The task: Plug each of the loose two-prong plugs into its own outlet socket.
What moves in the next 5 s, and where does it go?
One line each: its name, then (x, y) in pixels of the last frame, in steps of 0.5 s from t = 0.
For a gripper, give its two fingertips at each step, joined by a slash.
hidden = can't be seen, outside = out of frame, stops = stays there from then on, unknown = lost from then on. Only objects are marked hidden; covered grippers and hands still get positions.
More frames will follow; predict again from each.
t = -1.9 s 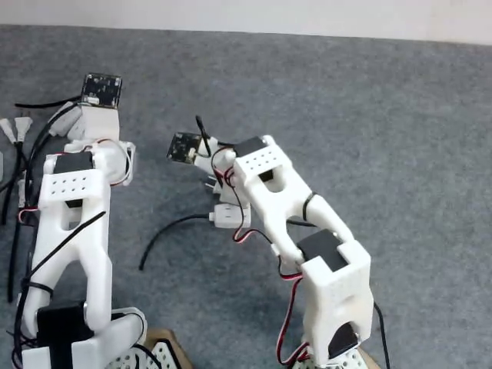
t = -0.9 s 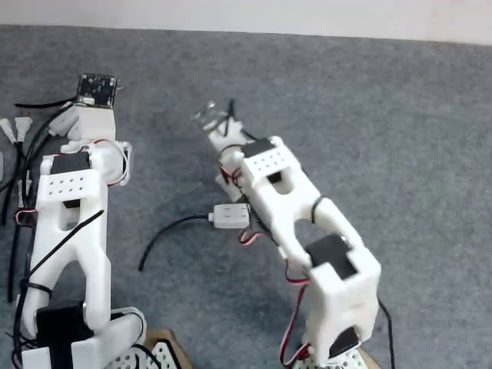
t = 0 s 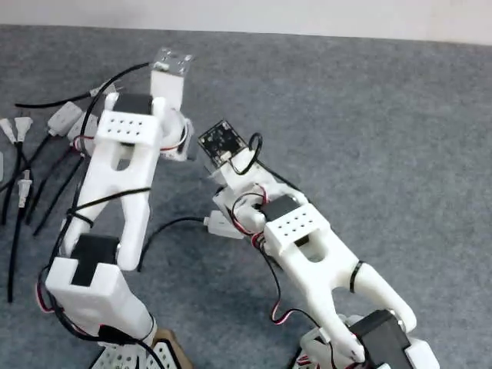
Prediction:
white two-prong plug with black cord: (224, 181) (226, 172) (230, 171) (236, 176) (237, 173) (237, 175) (234, 196) hidden hidden hidden hidden
left gripper: (157, 152)/(171, 155) (172, 150)/(186, 153) (182, 153)/(195, 156) (184, 161)/(198, 165) (182, 165)/(196, 169) (170, 167)/(184, 171) (122, 163)/(136, 163) (86, 175)/(100, 174) (86, 178)/(100, 177) (87, 180)/(101, 179) (88, 181)/(102, 181)
right gripper: (221, 189)/(231, 180) (223, 181)/(233, 172) (227, 179)/(238, 171) (233, 185)/(244, 176) (234, 182)/(244, 173) (234, 184)/(244, 175) (231, 205)/(239, 193) (232, 207)/(234, 194) (233, 215)/(234, 202) (237, 212)/(240, 199) (239, 211)/(242, 198)

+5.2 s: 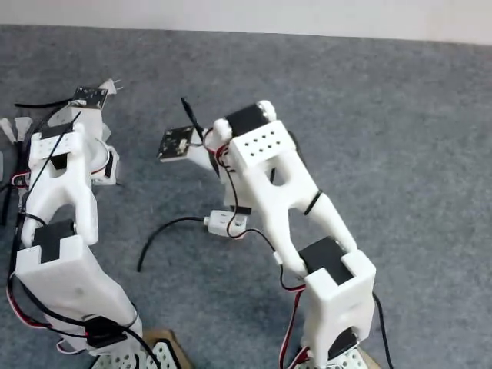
right gripper: (238, 212)/(241, 199) (237, 217)/(239, 204) (235, 220)/(237, 207) (237, 215)/(238, 202) (235, 213)/(236, 200) (230, 216)/(231, 203) (226, 217)/(228, 204) stops

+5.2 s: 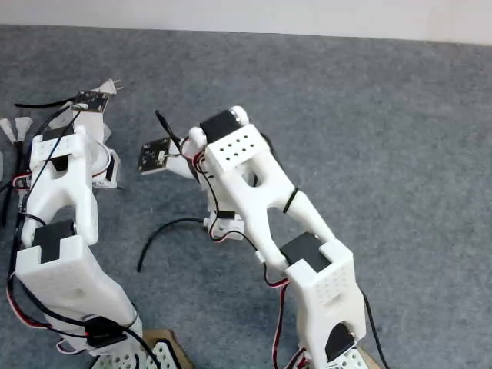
white two-prong plug with black cord: hidden hidden hidden (226, 220) (226, 226) (227, 225) (226, 227) (219, 235) (217, 227) (228, 196) (230, 200)
white outlet socket with black cord: (223, 225) (223, 225) (222, 226) (222, 227) (218, 233) (219, 234) (218, 235) (213, 242) (207, 249) stops
left gripper: (89, 184)/(103, 184) (89, 184)/(103, 184) (88, 184)/(102, 184) (87, 184)/(100, 184) (86, 184)/(100, 184) (86, 184)/(100, 184) (81, 183)/(95, 182) (73, 182)/(86, 180) (66, 179)/(79, 176) (71, 164)/(85, 162) (92, 170)/(106, 171)
right gripper: (225, 218)/(227, 205) (225, 213)/(227, 200) (225, 216)/(226, 203) (224, 219)/(225, 206) (228, 228)/(228, 215) (229, 228)/(229, 215) (228, 229)/(228, 216) (223, 238)/(224, 225) (221, 232)/(224, 220) (227, 204)/(235, 192) (229, 207)/(238, 196)

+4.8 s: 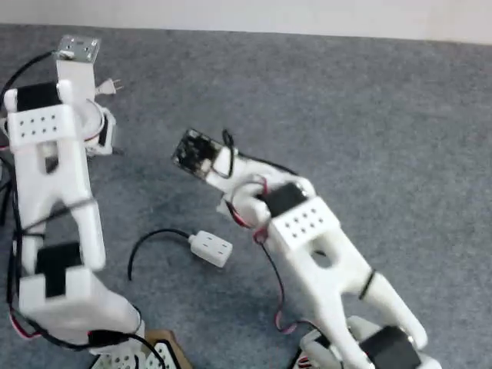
white two-prong plug with black cord: (230, 202) (230, 196) hidden hidden (220, 181) (220, 180) (228, 174) (233, 170) (235, 168) (233, 163) (230, 159)
left gripper: (78, 151)/(92, 151) (112, 197)/(126, 201) (122, 213)/(135, 218) (132, 228)/(145, 235) (117, 203)/(130, 209) (121, 154)/(135, 157) (148, 141)/(162, 145) (166, 144)/(180, 148) (177, 149)/(191, 154) (173, 158)/(187, 162) (170, 167)/(183, 171)
right gripper: (229, 210)/(238, 198) (228, 204)/(238, 193) (230, 194)/(240, 183) (231, 184)/(243, 174) (222, 190)/(232, 180) (221, 190)/(231, 180) (227, 184)/(237, 175) (230, 180)/(242, 171) (231, 177)/(243, 168) (230, 173)/(242, 164) (229, 169)/(240, 160)

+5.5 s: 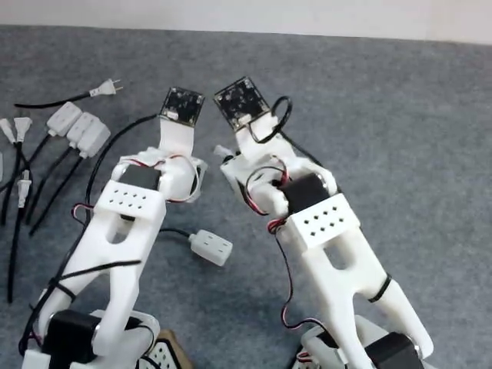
white two-prong plug with black cord: (228, 155) hidden (202, 231) (203, 235) (203, 237) (205, 235) (206, 234) (202, 239) stops
left gripper: (166, 175)/(180, 179) (107, 164)/(121, 164) (78, 184)/(92, 184) (79, 199)/(93, 201) (78, 198)/(92, 200) (83, 188)/(97, 190) (89, 184)/(103, 187) (48, 169)/(61, 167) (39, 166)/(53, 163) (46, 172)/(60, 169) (50, 175)/(64, 173)
right gripper: (228, 165)/(239, 155) (230, 201)/(240, 191) (198, 234)/(204, 223) (205, 238)/(202, 226) (210, 237)/(201, 227) (215, 234)/(204, 224) (216, 234)/(205, 224) (212, 237)/(201, 227) (215, 234)/(200, 221) (218, 234)/(200, 217) (215, 241)/(198, 223)

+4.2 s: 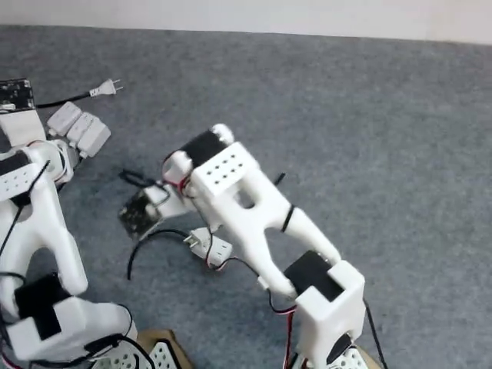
white two-prong plug with black cord: (202, 236) (202, 236) (202, 236) (202, 236) (204, 233) (216, 219) (227, 205) (241, 195) stops
left gripper: (40, 167)/(54, 164) (50, 175)/(64, 173) (50, 175)/(64, 173) (49, 176)/(63, 173) (48, 176)/(62, 174) (48, 176)/(62, 174) (48, 176)/(62, 174) (60, 175)/(74, 172) (63, 176)/(77, 175) (68, 166)/(81, 165) (66, 159)/(80, 159)
right gripper: (218, 233)/(201, 217) (218, 235)/(200, 218) (214, 245)/(197, 227) (212, 243)/(200, 228) (213, 238)/(206, 227) (220, 226)/(220, 214) (228, 213)/(234, 201) (240, 204)/(249, 193) stops

